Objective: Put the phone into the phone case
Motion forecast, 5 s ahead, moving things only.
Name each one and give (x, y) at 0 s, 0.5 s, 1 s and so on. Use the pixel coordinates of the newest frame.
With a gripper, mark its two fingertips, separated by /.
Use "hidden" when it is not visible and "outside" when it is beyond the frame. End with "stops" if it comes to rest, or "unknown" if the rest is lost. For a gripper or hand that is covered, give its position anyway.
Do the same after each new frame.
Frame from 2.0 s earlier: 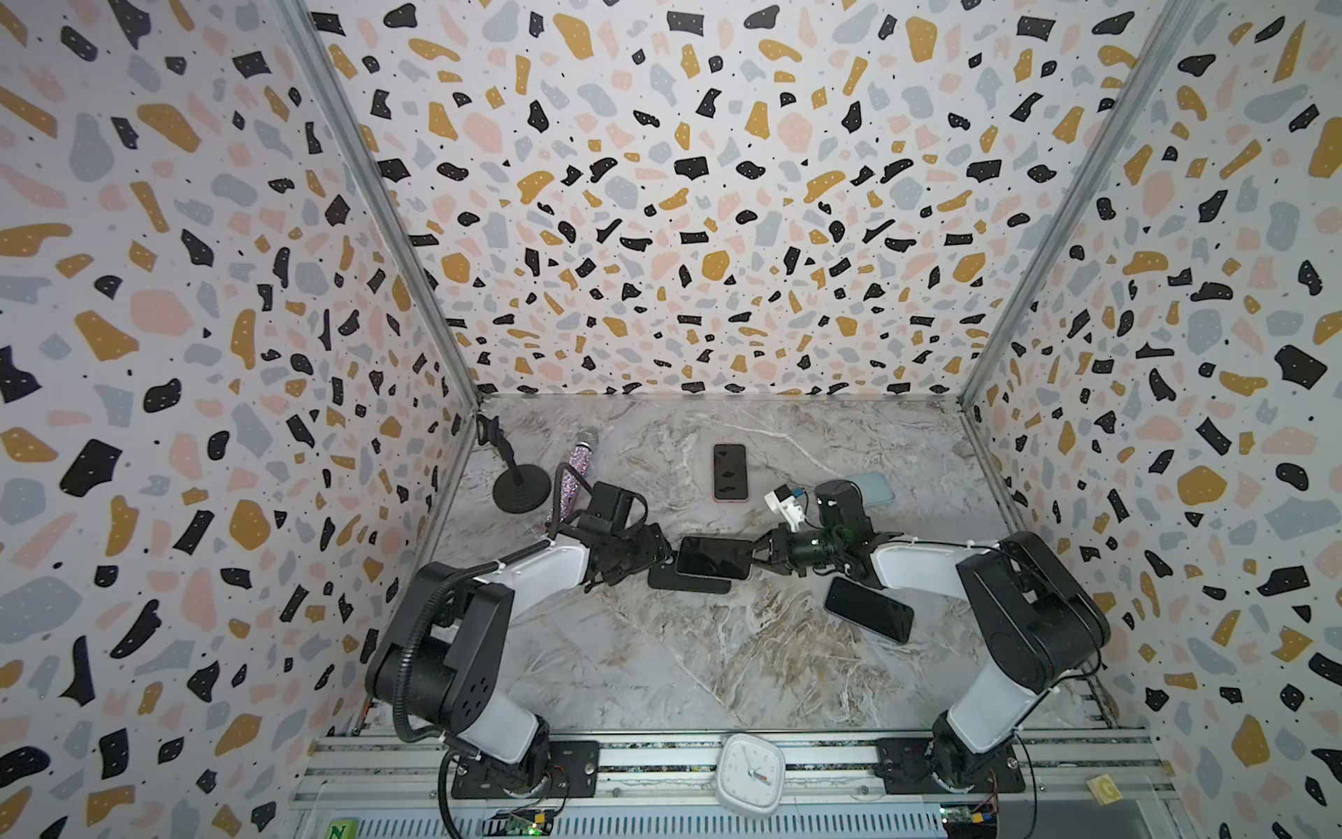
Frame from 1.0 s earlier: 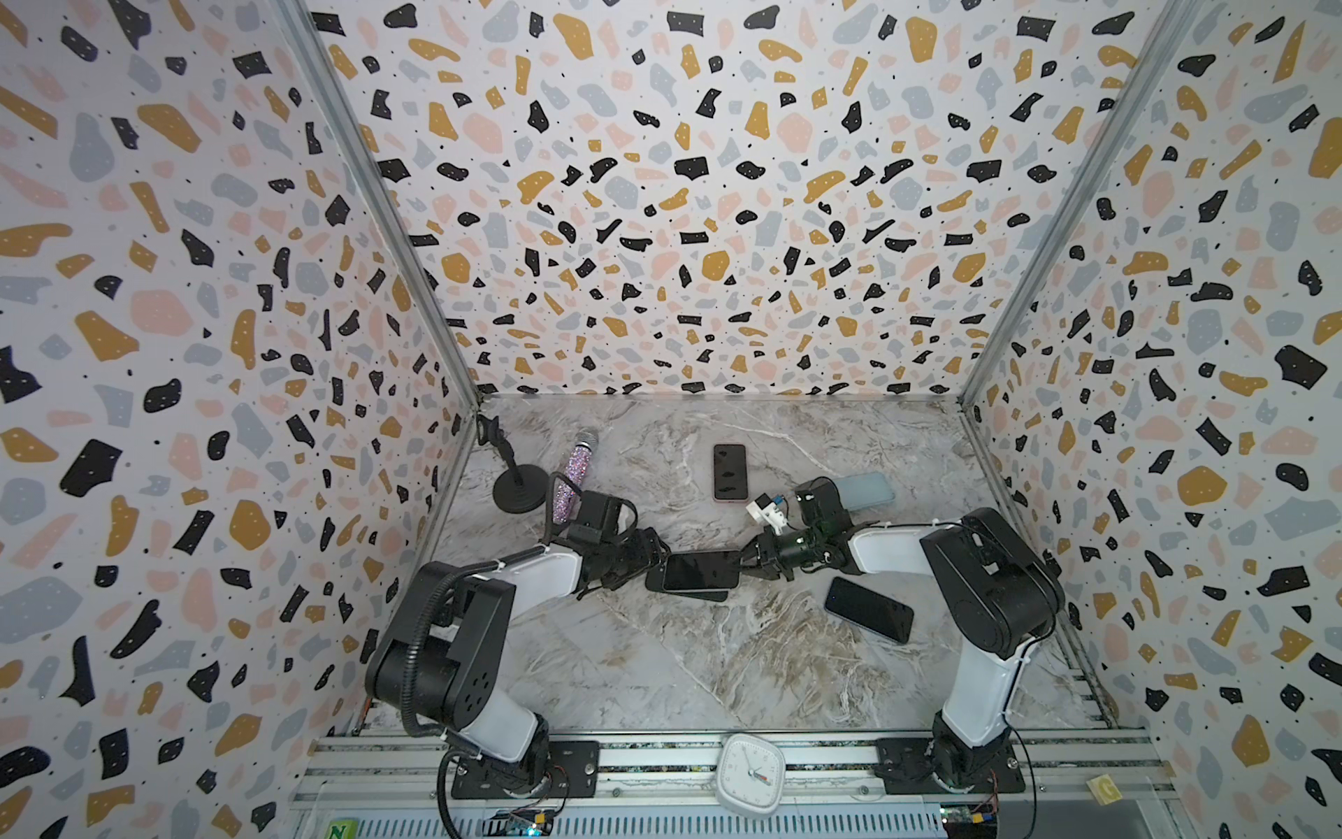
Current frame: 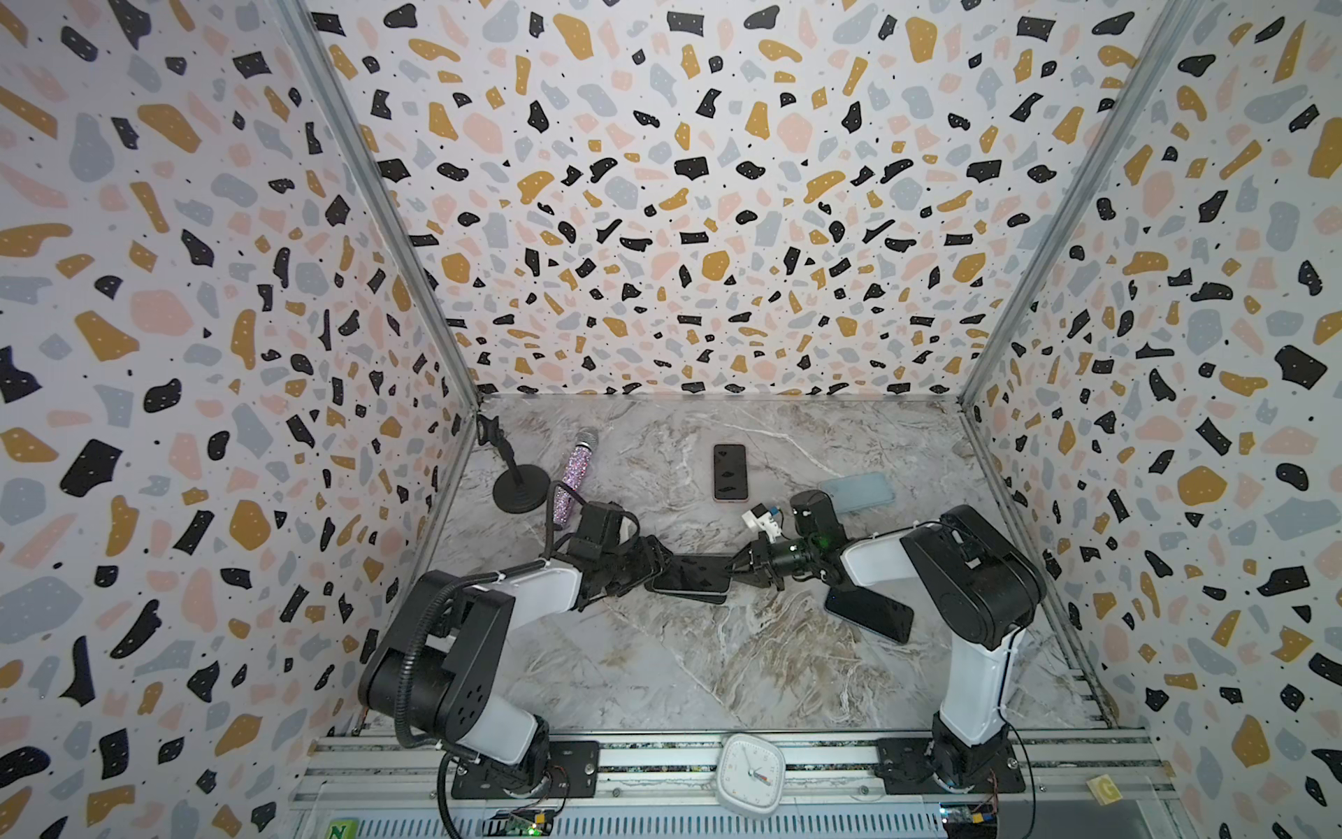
left gripper: (667, 560)/(654, 575) (665, 560)/(654, 577) (665, 560)/(654, 577) (671, 566)/(663, 581) (675, 568)/(667, 583) (686, 575)/(675, 591) stops
right gripper: (730, 562)/(732, 577) (723, 564)/(728, 577) (723, 562)/(728, 575) (723, 562)/(728, 575) (723, 562)/(728, 575) (715, 573)/(730, 589) (719, 567)/(734, 583) (728, 560)/(747, 573) (742, 558)/(754, 569) (753, 573)/(761, 585) (753, 575)/(759, 589)

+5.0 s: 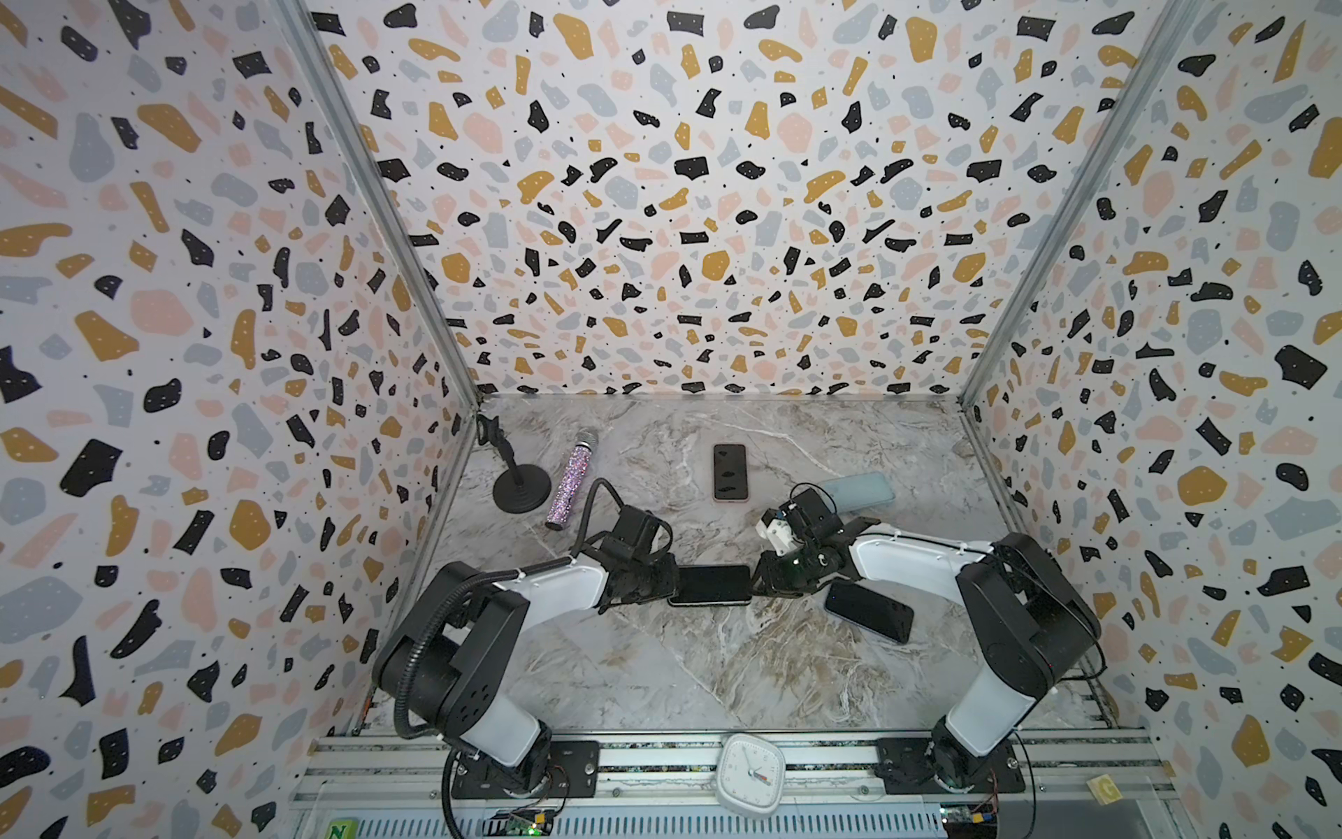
left gripper: (677, 577)/(673, 594) (676, 577)/(672, 594) (676, 577)/(672, 594) (677, 578)/(673, 595) (678, 581)/(674, 598) (684, 593)/(679, 610) (697, 613)/(689, 629) (701, 604)/(694, 618) (701, 594)/(697, 608) (697, 599)/(693, 614) (698, 609)/(693, 624)
right gripper: (753, 575)/(759, 589) (751, 577)/(756, 591) (750, 576)/(755, 591) (746, 575)/(753, 591) (738, 568)/(747, 583) (723, 558)/(738, 570) (720, 566)/(735, 580) (729, 583)/(743, 599) (733, 599)/(744, 614) stops

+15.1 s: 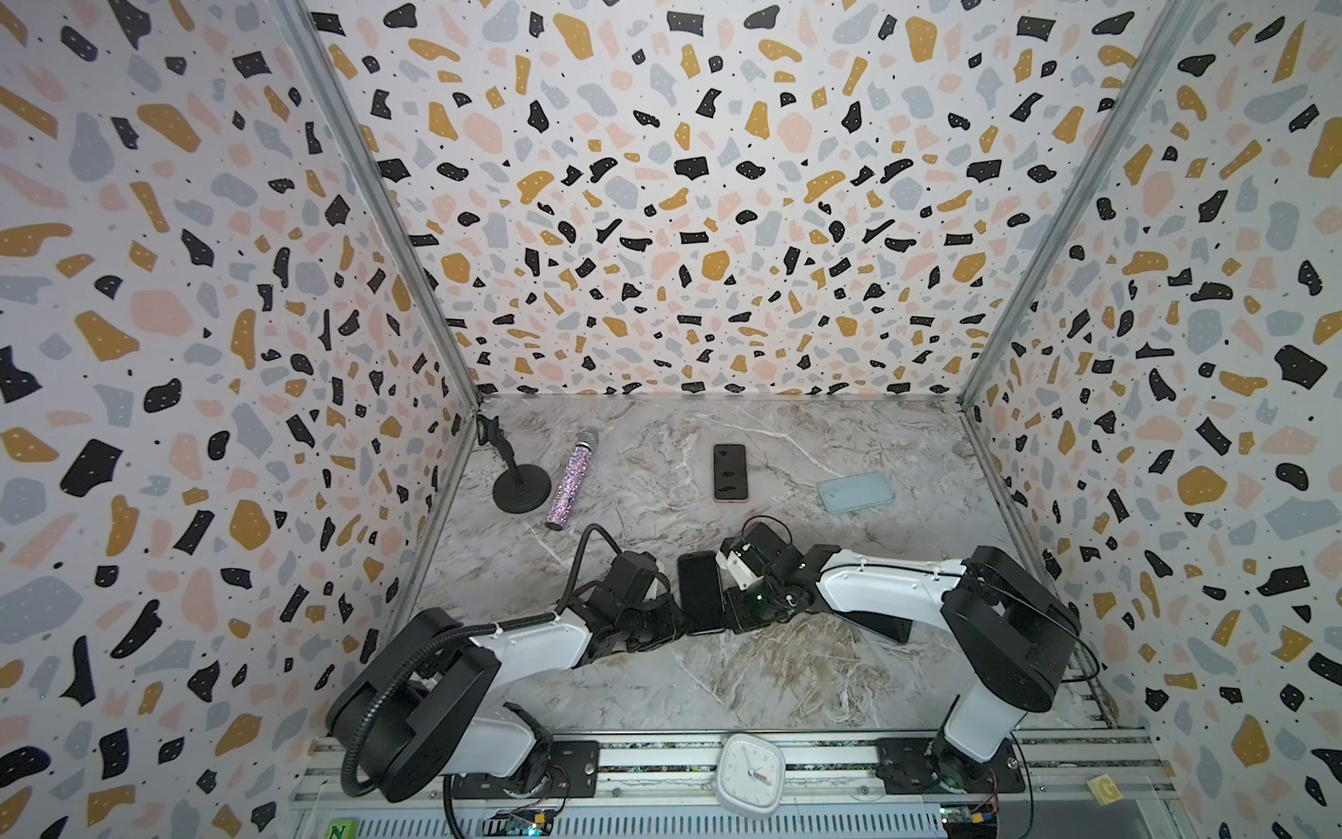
left gripper: (684, 619)/(677, 633) (684, 619)/(677, 633) (690, 619)/(684, 633) (698, 599)/(691, 615) (707, 577)/(701, 594) (711, 575)/(705, 591) (712, 576)/(706, 593) (709, 576)/(703, 593) (716, 585)/(702, 598) (742, 602)/(690, 598) (741, 604)/(686, 599)
right gripper: (723, 610)/(734, 627) (723, 608)/(734, 627) (705, 619)/(719, 636) (721, 603)/(734, 621) (741, 588)/(748, 607) (742, 583)/(749, 602) (741, 581)/(747, 599) (742, 579)/(748, 598) (743, 578)/(752, 598) (755, 564)/(778, 589) (766, 569)/(790, 595)

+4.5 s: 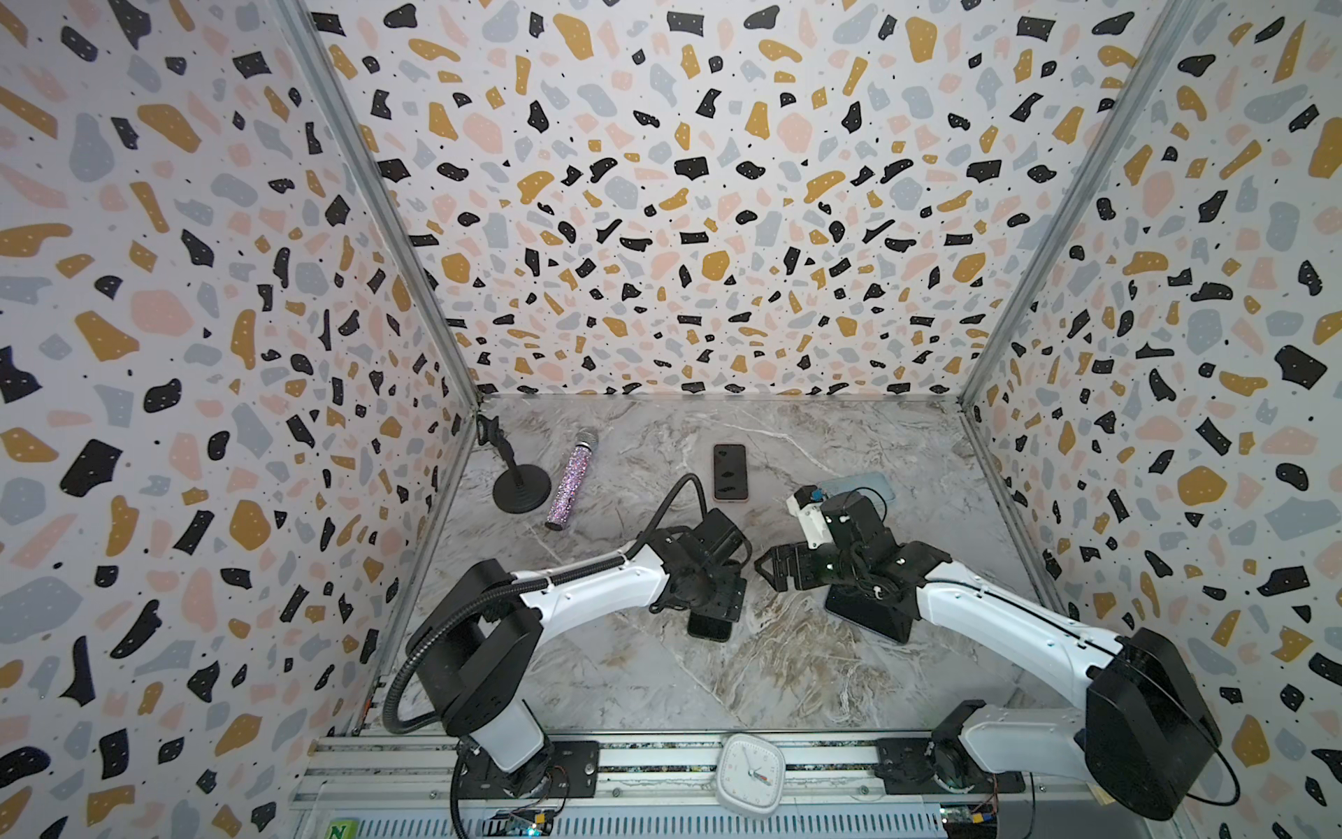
black smartphone: (715, 598) (713, 597) (712, 596) (708, 586) (695, 533) (685, 496) (681, 482) stops
black phone case: (715, 600) (713, 598) (712, 596) (708, 586) (695, 533) (685, 496) (681, 482) stops
left gripper: (742, 602)/(690, 598) (741, 604)/(686, 599) (741, 605)/(683, 600) (738, 597)/(679, 591) (721, 543)/(669, 539) (709, 503)/(662, 502) (705, 486)/(658, 486) (705, 483)/(658, 483) (713, 492)/(678, 498) (728, 509)/(710, 523) (740, 522)/(736, 543)
right gripper: (755, 564)/(778, 589) (766, 569)/(790, 595) (778, 573)/(802, 600) (782, 575)/(809, 602) (778, 579)/(807, 605) (774, 580)/(803, 604) (773, 574)/(801, 597) (778, 551)/(803, 574) (799, 518)/(815, 540) (830, 478)/(835, 499) (856, 447)/(851, 466)

